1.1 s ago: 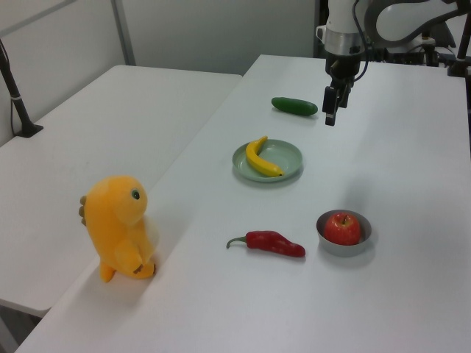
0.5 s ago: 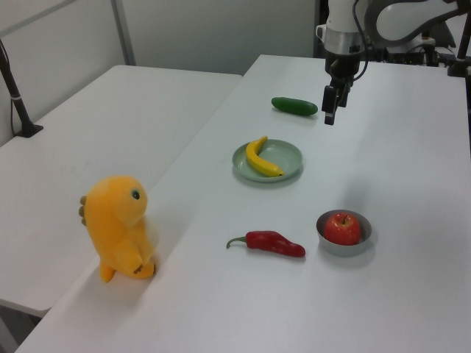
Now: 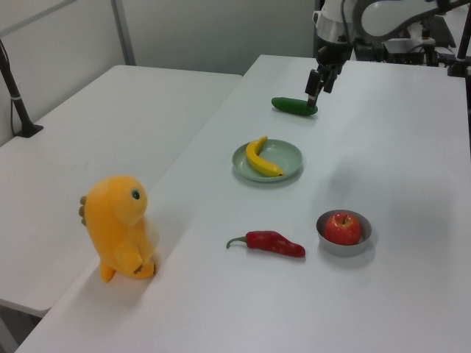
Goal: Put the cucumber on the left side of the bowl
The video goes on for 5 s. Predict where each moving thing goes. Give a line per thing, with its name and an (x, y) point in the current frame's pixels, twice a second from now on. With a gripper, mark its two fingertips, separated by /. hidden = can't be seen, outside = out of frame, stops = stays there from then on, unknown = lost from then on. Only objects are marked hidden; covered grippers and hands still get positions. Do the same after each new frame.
green cucumber: (294, 107) (294, 107) (294, 107) (295, 106) (298, 104) (297, 102) (291, 91) (292, 101) (298, 124) (310, 159) (327, 203)
gripper: (327, 93)/(312, 107) (323, 73)/(305, 85) (313, 73)/(296, 85) (306, 87)/(290, 101) (305, 96)/(294, 110) (302, 101)/(295, 110) (296, 90)/(287, 97) (298, 98)/(289, 104) (302, 124)/(293, 130) (313, 159)/(305, 167) (332, 204)/(328, 216)

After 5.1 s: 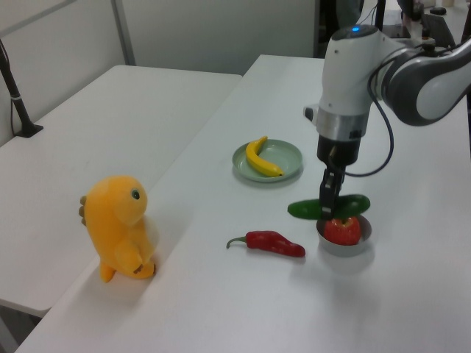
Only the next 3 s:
green cucumber: (329, 208) (333, 234) (330, 267) (339, 297) (338, 297) (335, 286) (336, 292)
gripper: (332, 208)/(328, 219) (336, 234)/(333, 247) (333, 235)/(329, 256) (329, 225)/(324, 250) (327, 172)/(316, 194) (328, 115)/(314, 134) (340, 88)/(324, 104)

